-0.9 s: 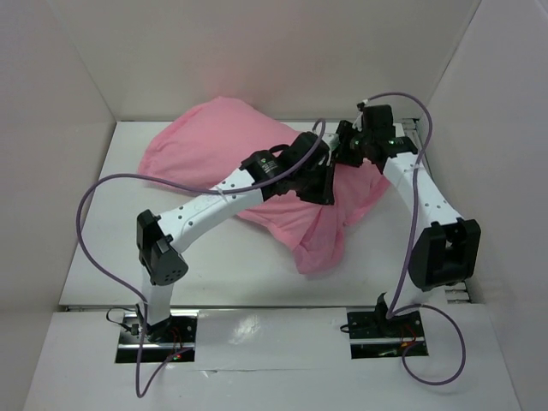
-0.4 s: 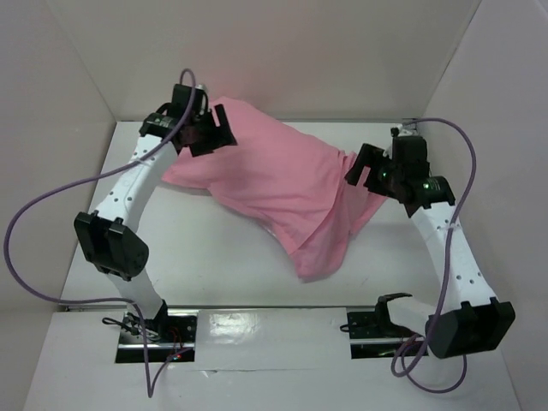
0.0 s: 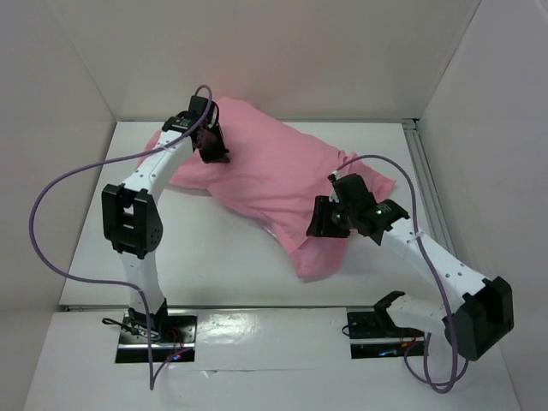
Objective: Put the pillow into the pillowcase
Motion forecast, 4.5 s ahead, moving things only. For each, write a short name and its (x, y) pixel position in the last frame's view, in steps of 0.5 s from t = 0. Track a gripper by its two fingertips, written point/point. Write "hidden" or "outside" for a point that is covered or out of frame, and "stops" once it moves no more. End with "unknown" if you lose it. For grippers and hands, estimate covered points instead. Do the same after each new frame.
pillow in pink pillowcase: (267, 176) (267, 163) (269, 163) (269, 163) (268, 162) (268, 161) (264, 169) (258, 185) (258, 201) (264, 214)
robot's left gripper: (226, 160)/(226, 160) (183, 183)/(205, 173) (147, 218)/(164, 197) (161, 195)/(166, 188) (157, 172)/(157, 172) (130, 164)/(130, 164) (130, 166)/(130, 166) (83, 110)/(83, 110) (103, 123)/(103, 123) (158, 148)/(168, 138)
robot's right gripper: (308, 232)/(322, 233) (329, 178)/(352, 185) (344, 191)/(370, 201) (344, 205)/(368, 218) (343, 228)/(369, 240) (335, 239)/(363, 245) (356, 221)/(356, 221) (396, 122)/(396, 122) (390, 128)/(390, 128) (353, 153)/(381, 160)

